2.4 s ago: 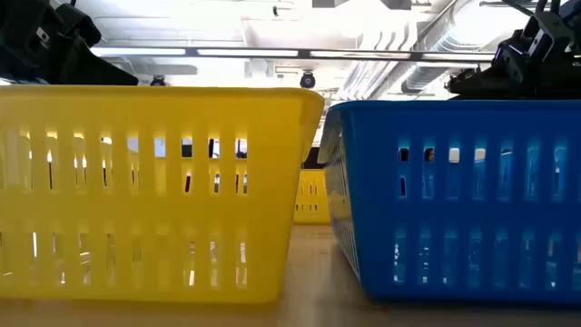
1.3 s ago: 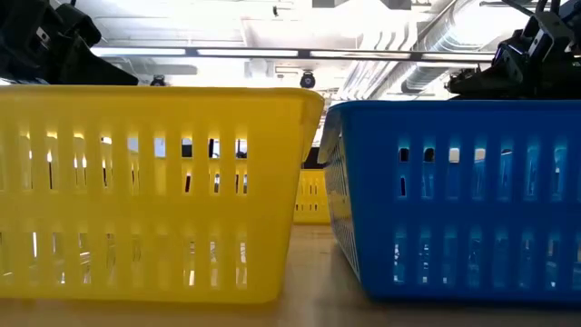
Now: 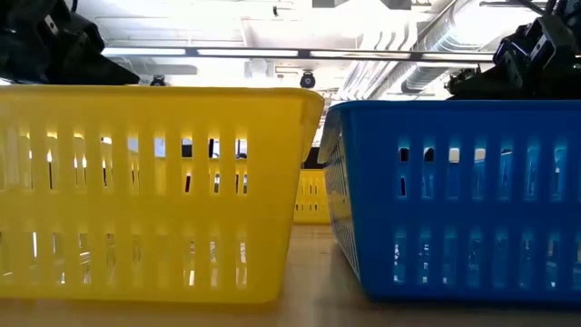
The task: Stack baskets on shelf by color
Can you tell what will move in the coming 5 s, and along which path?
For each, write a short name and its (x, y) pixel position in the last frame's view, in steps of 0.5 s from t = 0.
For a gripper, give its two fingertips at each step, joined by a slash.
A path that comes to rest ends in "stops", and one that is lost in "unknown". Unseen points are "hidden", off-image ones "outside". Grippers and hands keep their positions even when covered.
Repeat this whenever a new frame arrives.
robot's right gripper: (448, 94)/(444, 104) (446, 90)/(443, 102) (465, 68)/(461, 80) (496, 90)/(490, 100) (539, 128)/(520, 138) (561, 171)/(536, 175) (567, 214)/(550, 213) (516, 167)/(516, 167) (407, 73)/(407, 73) (371, 95)/(371, 95) (369, 143)/(369, 143)

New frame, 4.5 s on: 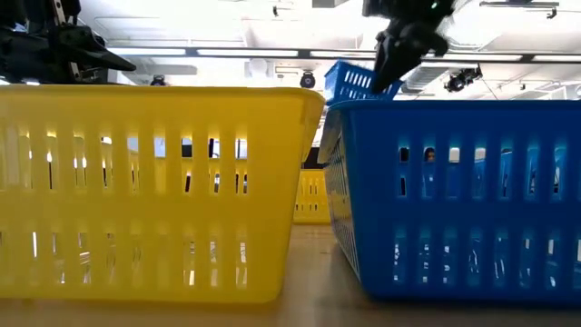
robot's left gripper: (144, 94)/(142, 77) (144, 94)/(142, 77) (144, 94)/(142, 77) (143, 94)/(141, 77) (141, 93)/(139, 75) (142, 71)/(137, 55) (151, 21)/(144, 5) (158, 25)/(151, 11) (131, 56)/(119, 44) (112, 115)/(93, 111) (100, 161)/(80, 161)
robot's right gripper: (371, 95)/(371, 95) (369, 143)/(369, 143) (367, 164)/(367, 164) (365, 165)/(365, 165) (363, 158)/(363, 157) (347, 118)/(352, 120) (337, 95)/(345, 100) (350, 97)/(358, 101) (362, 101)/(370, 104) stops

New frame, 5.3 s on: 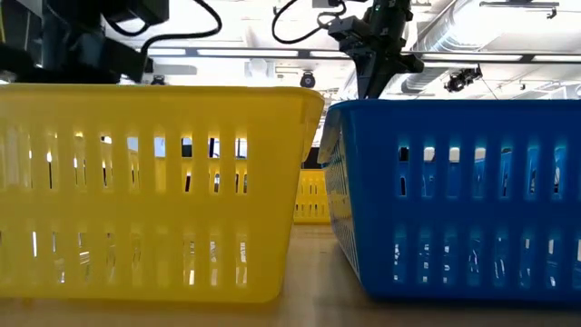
black plastic basket: hidden hidden (159, 154) (189, 118) (215, 114) (223, 144) (221, 158) hidden hidden hidden hidden
robot's left gripper: (99, 175)/(79, 175) (86, 201)/(74, 202) (101, 172)/(100, 172) (189, 99)/(189, 99) (226, 107)/(226, 107) (222, 144)/(222, 144) (221, 154)/(221, 154) (224, 153)/(223, 155) (220, 142)/(218, 144) (216, 92)/(216, 90) (202, 35)/(201, 30)
robot's right gripper: (361, 101)/(369, 104) (361, 101)/(369, 104) (361, 101)/(369, 104) (361, 101)/(368, 104) (361, 101)/(369, 104) (361, 102)/(369, 105) (361, 101)/(369, 104) (363, 91)/(371, 96) (346, 49)/(349, 60) (324, 62)/(321, 71) (318, 137)/(316, 141)

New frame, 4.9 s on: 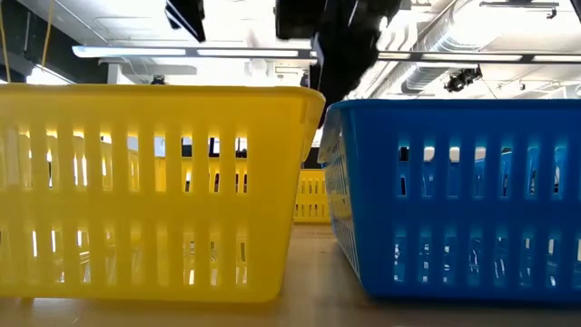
yellow plastic basket: (312, 196) (312, 196) (312, 196) (311, 177) (305, 154) (299, 132) (296, 142) (295, 159) (295, 166) stops
robot's left gripper: (205, 41)/(204, 36) (190, 25)/(189, 20) (189, 24)/(188, 18) (184, 26)/(183, 20) (184, 26)/(183, 20) (185, 26)/(183, 20) (185, 26)/(184, 20) (185, 26)/(184, 20) (182, 21)/(180, 14) (178, 21)/(176, 13) (157, 3)/outside
robot's right gripper: (318, 125)/(316, 130) (320, 176)/(319, 176) (320, 189)/(319, 187) (318, 158)/(318, 158) (308, 103)/(308, 103) (304, 117)/(304, 117) (304, 139)/(304, 139) (305, 153)/(305, 153) (305, 154)/(305, 153) (306, 147)/(307, 147) (298, 115)/(301, 115)

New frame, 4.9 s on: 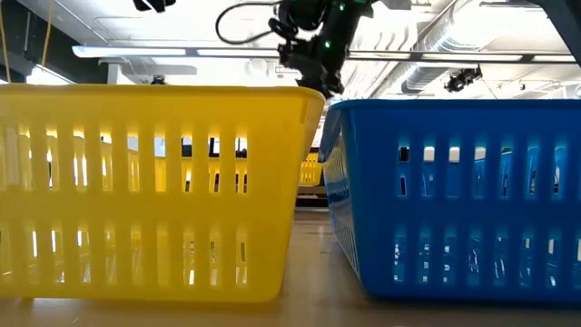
robot's left gripper: (165, 13)/outside outside outside outside outside outside outside (9, 78)/(9, 77) (187, 39)/(187, 39) (223, 72)/(223, 72) (226, 105)/(226, 105)
robot's right gripper: (300, 122)/(302, 123) (302, 81)/(305, 83) (311, 74)/(313, 75) (313, 75)/(315, 76) (316, 74)/(318, 75) (316, 74)/(318, 75) (328, 76)/(329, 77) (334, 61)/(335, 62) (339, 50)/(340, 52) (343, 53)/(345, 54) (343, 53)/(346, 54)

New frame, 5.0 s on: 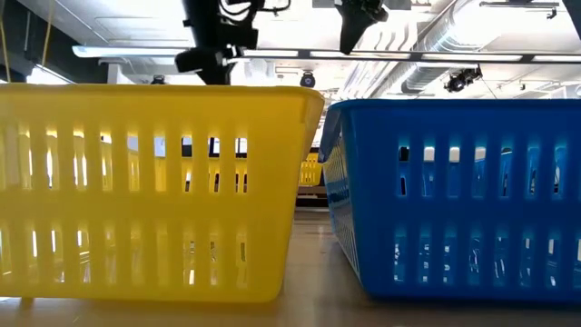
blue plastic basket: (461, 200) (461, 200) (461, 200) (461, 200) (461, 200) (461, 200) (461, 200) (460, 200) (447, 188) (390, 131) (345, 84)
yellow plastic basket: (151, 193) (151, 193) (151, 193) (151, 193) (151, 193) (151, 193) (151, 193) (151, 193) (147, 192) (130, 191) (116, 191)
robot's left gripper: (226, 105)/(226, 105) (227, 133)/(227, 133) (225, 135)/(224, 136) (223, 131)/(220, 134) (210, 89)/(211, 87) (194, 53)/(191, 47) (184, 29)/(178, 21) stops
robot's right gripper: (343, 53)/(346, 54) (340, 49)/(343, 51) (345, 32)/(347, 37) outside/(353, 6) outside outside outside outside/(574, 91) outside/(579, 185) (382, 39)/(382, 40) (360, 54)/(360, 54)

